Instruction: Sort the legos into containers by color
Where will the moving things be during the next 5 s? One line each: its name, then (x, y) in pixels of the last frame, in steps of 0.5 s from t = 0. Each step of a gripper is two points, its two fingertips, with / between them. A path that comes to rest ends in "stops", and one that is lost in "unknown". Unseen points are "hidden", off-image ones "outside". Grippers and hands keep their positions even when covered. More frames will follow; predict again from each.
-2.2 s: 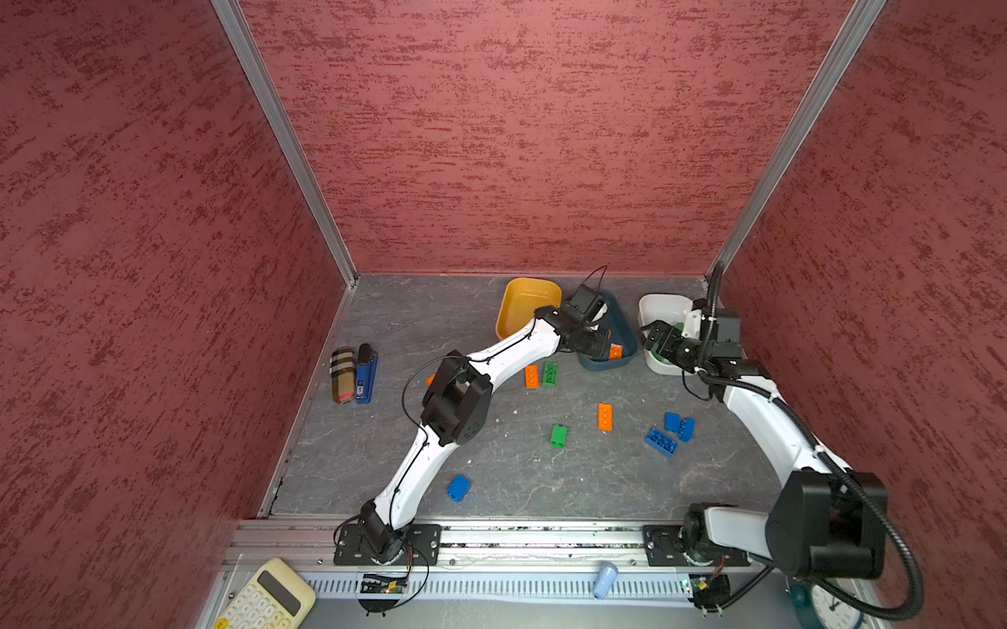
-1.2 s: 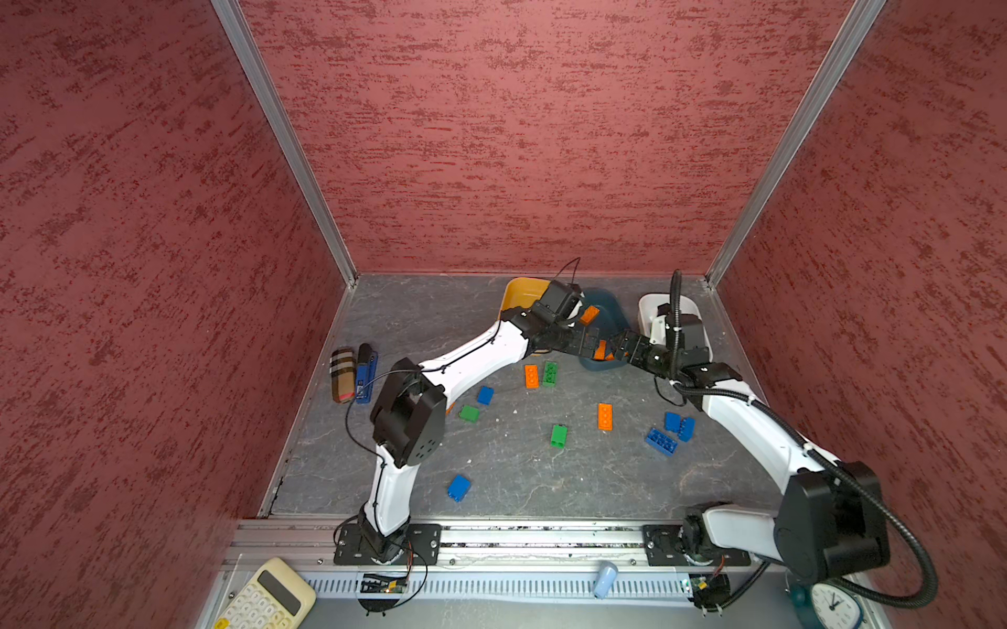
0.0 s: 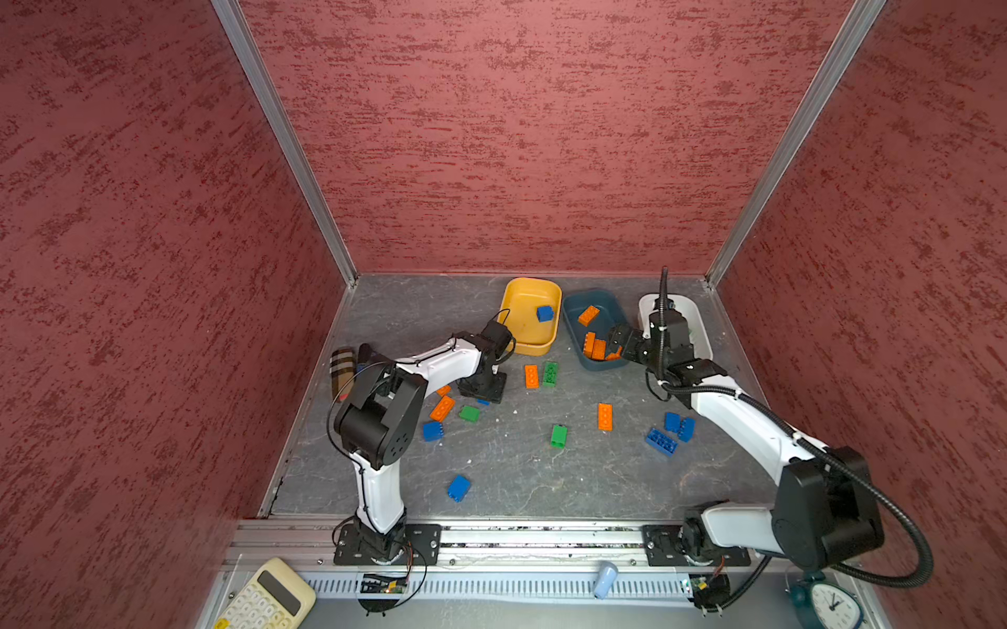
small blue brick: (485, 396) hidden hidden hidden hidden hidden hidden hidden (530, 322) hidden hidden
robot's left gripper: (478, 395)/(497, 400) (480, 395)/(491, 398) (503, 359)/(515, 361) (530, 320)/(541, 321) (530, 310)/(541, 310) (517, 313)/(548, 313) (515, 311)/(549, 311) (509, 314)/(543, 313) (507, 313)/(541, 310) (531, 346)/(561, 344) (542, 361)/(566, 362)
robot's right gripper: (611, 331)/(645, 343) (614, 329)/(647, 341) (625, 351)/(659, 365) (644, 383)/(679, 404) (646, 398)/(681, 419) (644, 424)/(680, 447) (644, 435)/(677, 455) (645, 433)/(672, 448) (637, 424)/(661, 436) (586, 385)/(607, 382) (550, 382)/(565, 367)

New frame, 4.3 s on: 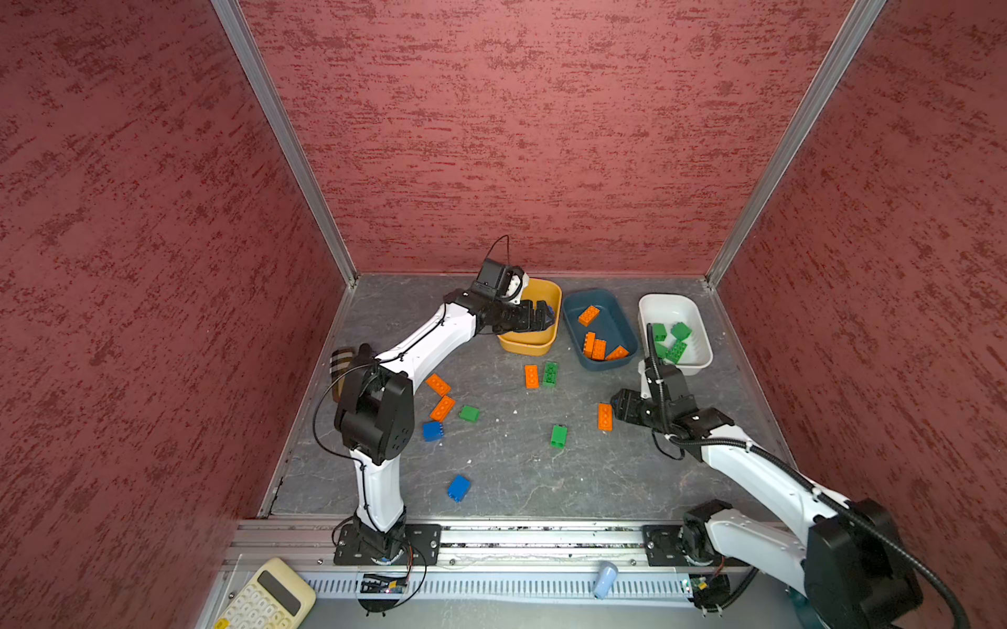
long blue brick: hidden hidden hidden (546, 351) (527, 331) (524, 315) (522, 311) hidden hidden hidden hidden
long orange brick: (604, 417) (604, 417) (604, 417) (604, 417) (604, 417) (604, 417) (604, 417) hidden hidden hidden (599, 387)
robot's left gripper: (522, 324)/(554, 321) (539, 359)/(568, 359) (545, 366)/(561, 368) (539, 357)/(546, 358) (519, 325)/(526, 326) (519, 304)/(526, 305) (513, 298)/(533, 299) (512, 302)/(544, 305) (505, 306)/(539, 308) (504, 302)/(538, 303) (498, 308)/(532, 308)
robot's right gripper: (611, 401)/(634, 406) (561, 382)/(578, 370) (540, 374)/(553, 356) (530, 371)/(550, 346) (564, 347)/(597, 341) (596, 366)/(632, 374) (601, 398)/(635, 408) (596, 418)/(625, 425) (597, 420)/(616, 424) (597, 419)/(609, 420) (596, 398)/(607, 399)

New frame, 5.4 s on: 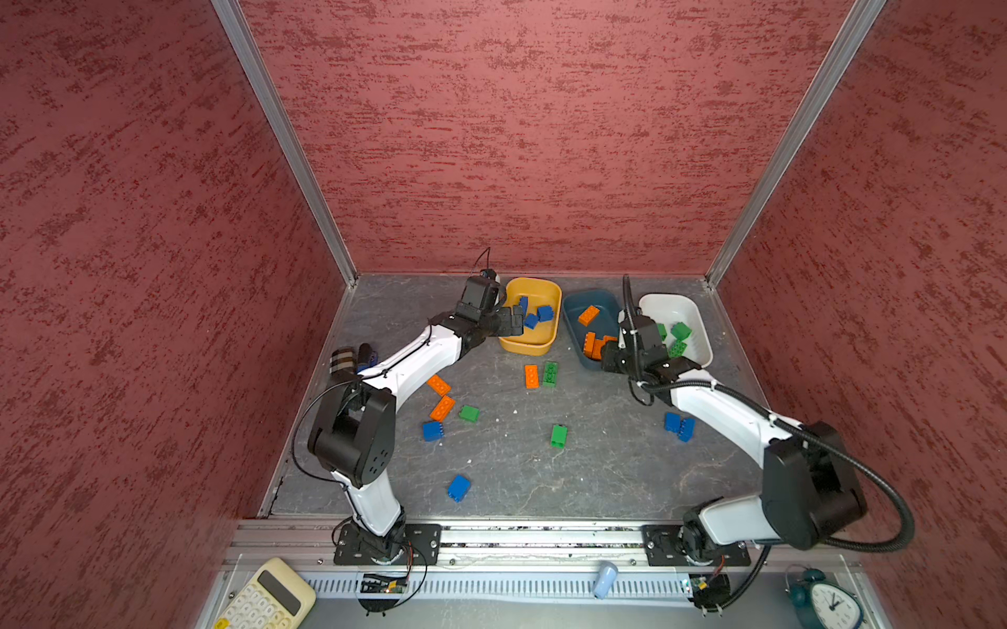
long orange brick: (609, 346) hidden (603, 326) stops
small green brick: (559, 436) (559, 436) (559, 436) (559, 436) (559, 436) hidden hidden hidden hidden (656, 316) hidden
robot's left gripper: (486, 317)/(521, 317) (474, 328)/(510, 325) (467, 335)/(503, 331) (461, 342)/(496, 335) (457, 346)/(492, 337) (455, 346)/(490, 336) (453, 346)/(488, 335) (452, 350)/(486, 338) (434, 394)/(470, 377) (434, 453)/(474, 437) (447, 473)/(488, 464)
robot's right gripper: (603, 350)/(614, 352) (604, 331)/(615, 331) (600, 330)/(623, 330) (575, 366)/(598, 369) (551, 417)/(578, 420) (555, 441)/(568, 440) (575, 403)/(587, 404) (655, 334)/(667, 337) (669, 324)/(680, 327) (656, 312)/(678, 321) (653, 306)/(684, 323)

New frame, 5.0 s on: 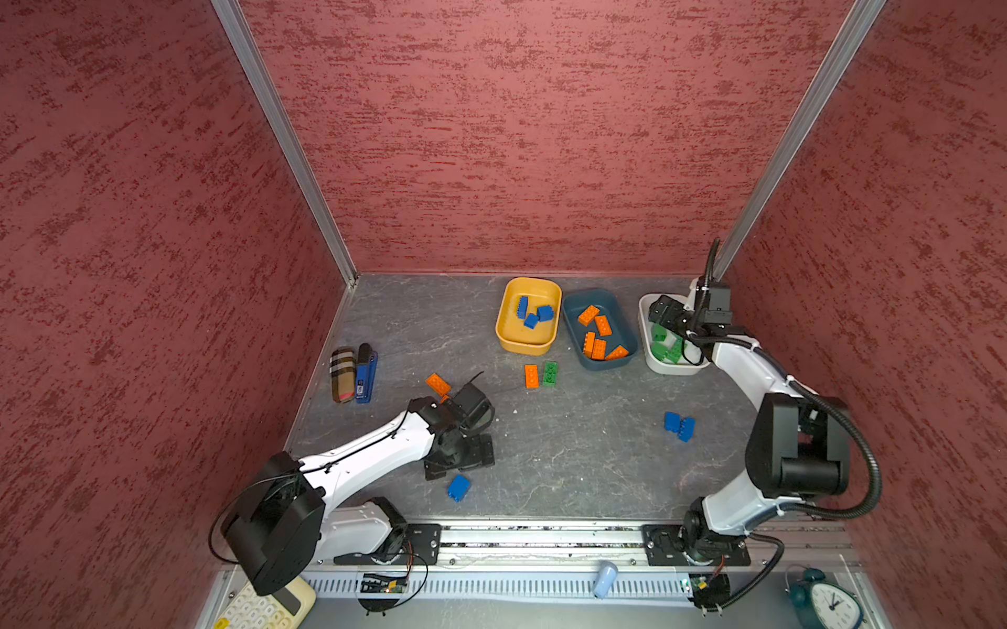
small blue brick: (458, 487) (462, 493) (464, 491) hidden hidden hidden (511, 329) stops
robot's left gripper: (447, 473)/(488, 464) (454, 495)/(481, 497) (459, 482)/(473, 482) (491, 408)/(504, 406) (523, 339)/(534, 338) (519, 311)/(530, 309) (505, 310)/(533, 310) (491, 313)/(528, 313) (439, 344)/(477, 334) (429, 353)/(466, 340) (431, 353)/(467, 340)
robot's right gripper: (653, 306)/(684, 323) (651, 310)/(681, 328) (652, 311)/(681, 329) (622, 330)/(648, 343) (622, 332)/(650, 345) (643, 347)/(674, 364) (617, 356)/(647, 366) (568, 377)/(595, 376) (521, 382)/(539, 379) stops

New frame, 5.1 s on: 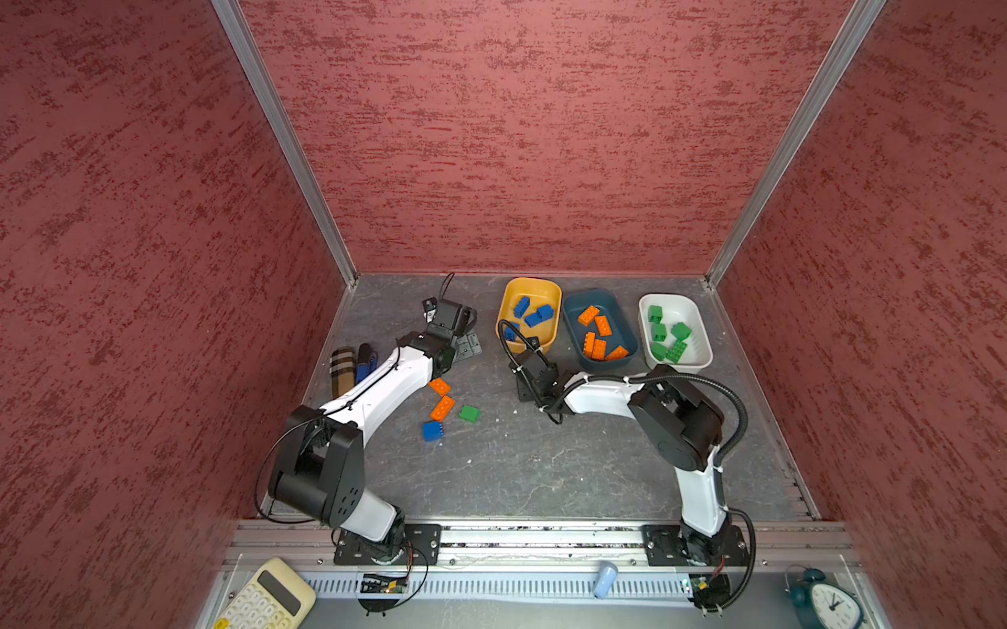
long green brick: hidden hidden hidden (552, 374) hidden hidden hidden (559, 372) (613, 339) (661, 332) hidden
robot's left gripper: (431, 353)/(468, 340) (454, 350)/(492, 342) (448, 355)/(485, 346) (438, 364)/(475, 353) (436, 366)/(472, 354) (435, 367)/(471, 355) (445, 365)/(482, 356) (468, 359)/(506, 357) (501, 353)/(537, 357) (515, 353)/(549, 358) (494, 351)/(531, 354)
robot's right gripper: (527, 380)/(538, 378) (548, 379)/(560, 376) (601, 338)/(613, 339) (593, 337)/(617, 337) (557, 355)/(583, 354) (539, 376)/(566, 374) (543, 381)/(558, 379) (556, 383)/(566, 380) (609, 348)/(620, 348) (655, 337)/(666, 340) (666, 316)/(683, 319)

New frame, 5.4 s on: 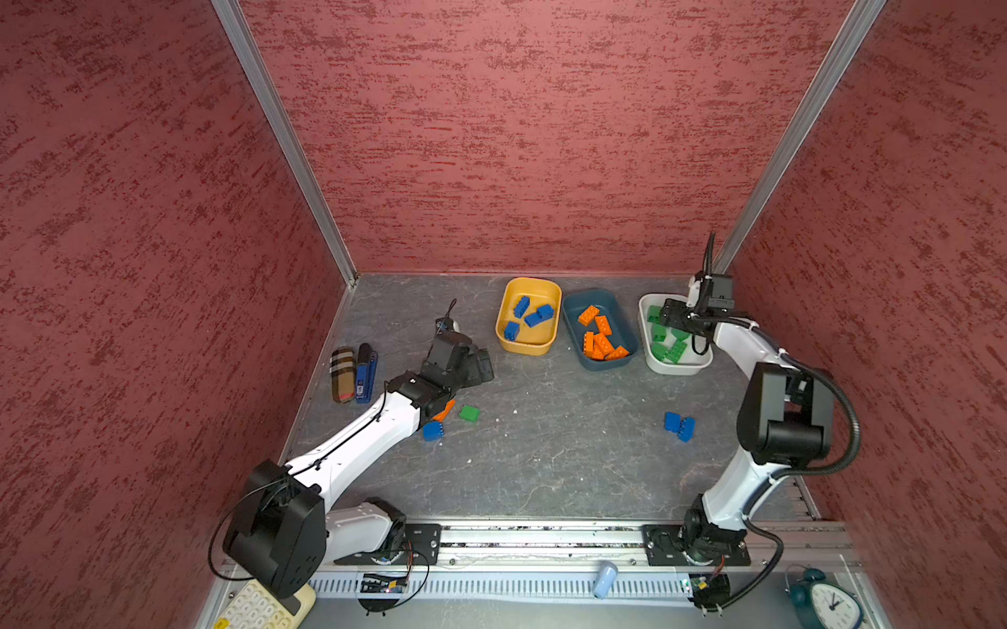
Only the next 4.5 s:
long orange brick: hidden hidden (438, 385) (440, 387) (471, 376) hidden hidden (576, 330) stops
robot's left gripper: (450, 366)/(487, 358) (421, 391)/(456, 373) (426, 388)/(453, 376) (436, 386)/(449, 381) (468, 377)/(479, 374) (543, 342)/(555, 342) (591, 335)/(601, 336) (579, 312)/(597, 311) (565, 314)/(597, 316) (553, 325)/(586, 329)
robot's right gripper: (661, 312)/(691, 321) (648, 310)/(677, 326) (651, 318)/(679, 336) (653, 317)/(682, 335) (663, 325)/(694, 344) (652, 337)/(684, 351) (645, 338)/(678, 350) (643, 346)/(676, 359) (648, 360)/(681, 377) (650, 394)/(683, 414)

